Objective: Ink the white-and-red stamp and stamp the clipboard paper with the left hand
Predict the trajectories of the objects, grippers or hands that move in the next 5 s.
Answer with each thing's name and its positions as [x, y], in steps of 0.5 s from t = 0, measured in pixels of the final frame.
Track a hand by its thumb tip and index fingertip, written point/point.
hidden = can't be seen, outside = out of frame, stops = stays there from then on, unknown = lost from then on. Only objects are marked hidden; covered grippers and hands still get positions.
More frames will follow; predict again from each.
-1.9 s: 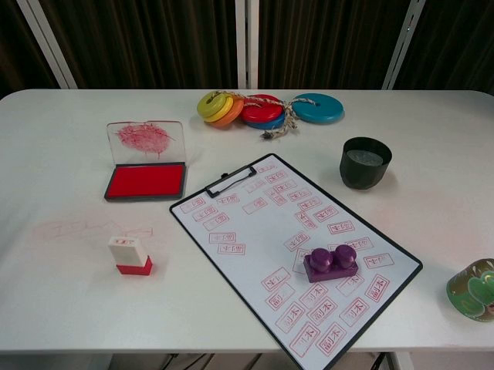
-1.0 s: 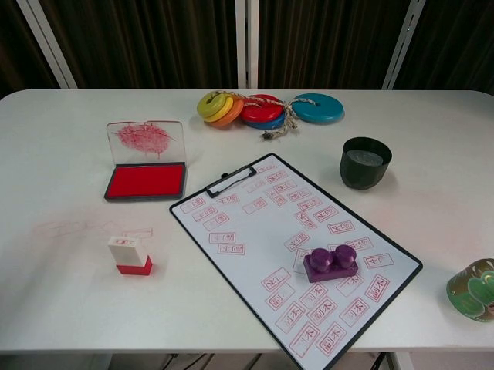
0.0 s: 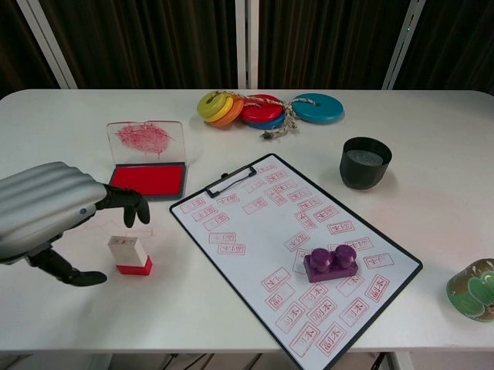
white-and-red stamp: [130, 256] [130, 256] [130, 256] [133, 255] [132, 250] [157, 172] [162, 160] [160, 167] [159, 169] [161, 160] [179, 165]
left five-fingered robot hand: [105, 277]/[146, 221] [116, 267]/[136, 234] [123, 262]/[136, 239] [129, 257]/[139, 240] [129, 252]/[137, 235] [154, 173]/[161, 155] [162, 160]/[168, 146] [161, 166]/[166, 153] [161, 170]/[165, 156] [163, 161]/[166, 145] [181, 168]/[185, 151]

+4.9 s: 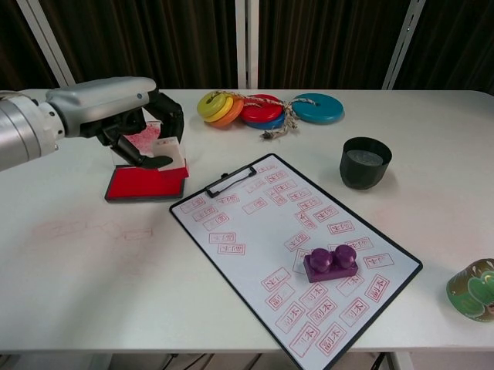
white-and-red stamp: [170, 158] [215, 194] [249, 220] [262, 224] [265, 224] [263, 225] [262, 219] [243, 201] [146, 165] [96, 203] [86, 220]
left five-fingered robot hand: [171, 160]/[176, 143] [218, 197]/[223, 179] [253, 224]/[257, 205] [266, 227]/[270, 209] [269, 228]/[272, 210] [267, 230]/[270, 210] [265, 226]/[269, 205] [245, 208]/[249, 187] [146, 172]/[150, 151] [96, 209]/[100, 191] [86, 226]/[89, 209]

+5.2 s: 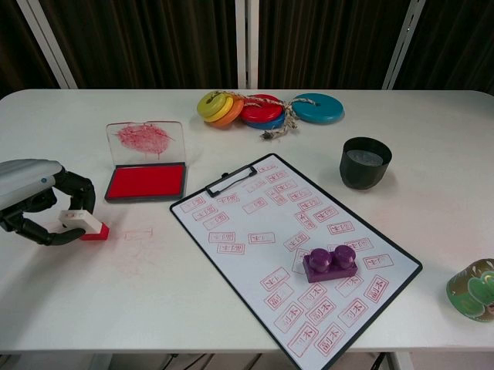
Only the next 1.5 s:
left five-fingered robot hand: [84, 230]/[87, 214] [83, 225]/[95, 209] [76, 224]/[98, 203] outside

